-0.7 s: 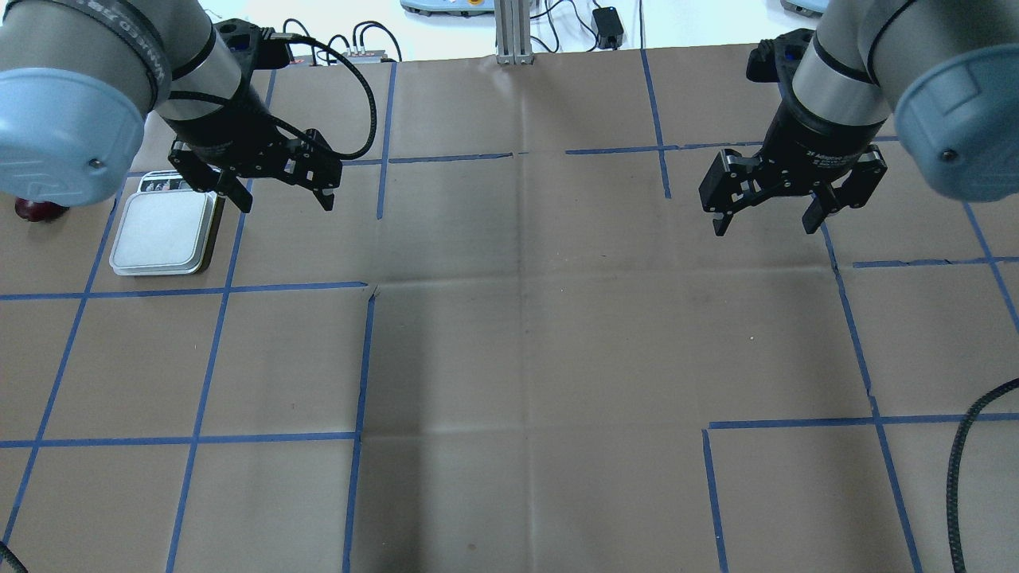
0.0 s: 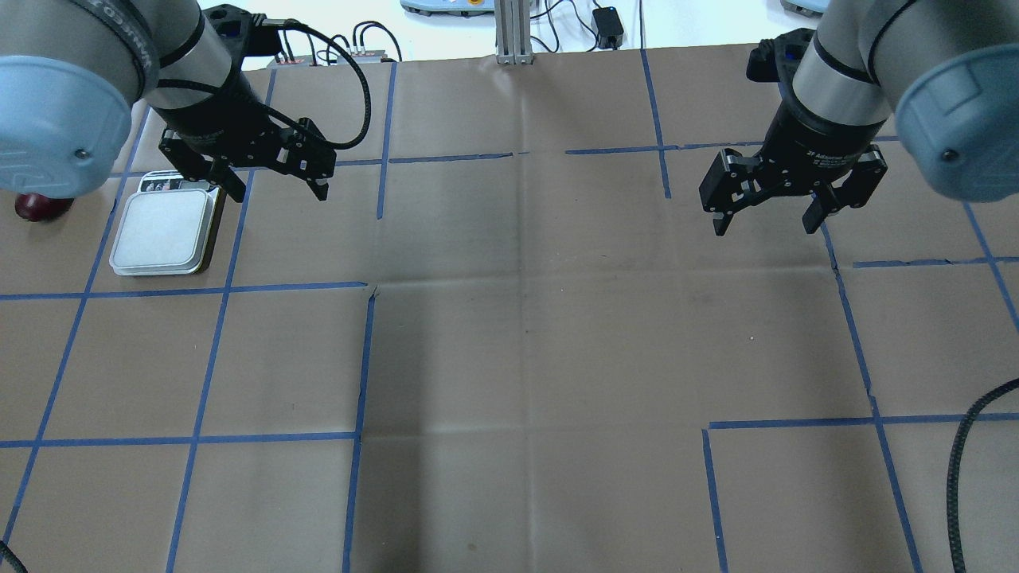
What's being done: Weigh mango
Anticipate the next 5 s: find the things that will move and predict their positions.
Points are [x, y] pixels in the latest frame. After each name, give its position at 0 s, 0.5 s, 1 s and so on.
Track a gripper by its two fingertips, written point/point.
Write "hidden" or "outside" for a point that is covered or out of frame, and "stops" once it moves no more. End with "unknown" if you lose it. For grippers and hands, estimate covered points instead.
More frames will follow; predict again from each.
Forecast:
red and yellow mango: [46, 189] [46, 189] [46, 189] [46, 189] [46, 189] [46, 189] [45, 189] [22, 171] [47, 170] [96, 184] [124, 197]
robot's left gripper: [245, 195]/[320, 193] [158, 179]/[229, 174] [20, 149]/[81, 152] outside/[13, 142] outside/[25, 165] [21, 187]/[61, 192] [38, 194]/[67, 198] [11, 175]/[40, 179] [29, 179]/[61, 177] [110, 202]/[144, 200] [139, 217]/[171, 215]

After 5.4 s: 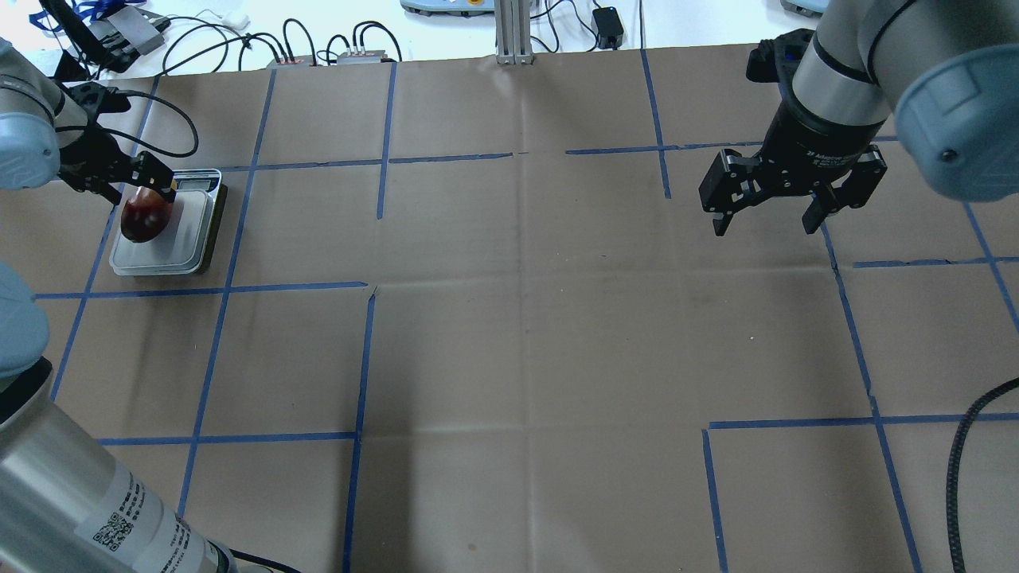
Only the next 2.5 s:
robot's left gripper: [124, 201]/[170, 198] [115, 171]/[173, 164] [186, 159]/[253, 145] [249, 188]/[324, 174] [244, 213]/[321, 205] [244, 214]/[321, 207]

